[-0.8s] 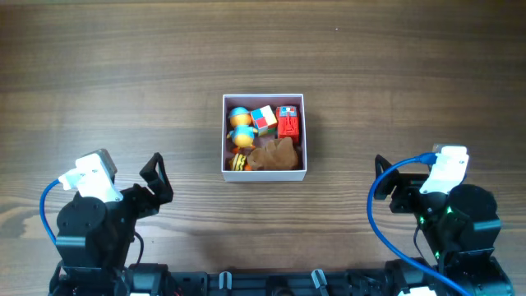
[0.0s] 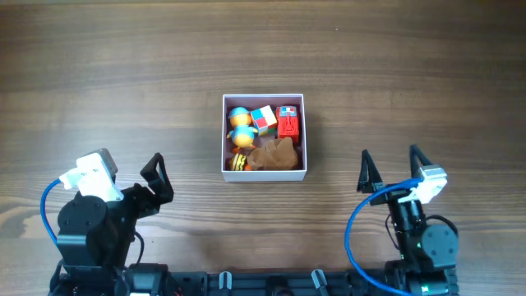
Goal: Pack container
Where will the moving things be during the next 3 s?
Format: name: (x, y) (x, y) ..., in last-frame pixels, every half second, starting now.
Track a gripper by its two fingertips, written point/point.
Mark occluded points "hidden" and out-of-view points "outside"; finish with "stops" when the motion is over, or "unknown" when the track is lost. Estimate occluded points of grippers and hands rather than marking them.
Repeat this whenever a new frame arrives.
robot's left gripper: (114, 169)/(159, 155) (114, 169)/(159, 155) (113, 195)/(158, 183) (144, 153)/(188, 159) (136, 158)/(178, 156) stops

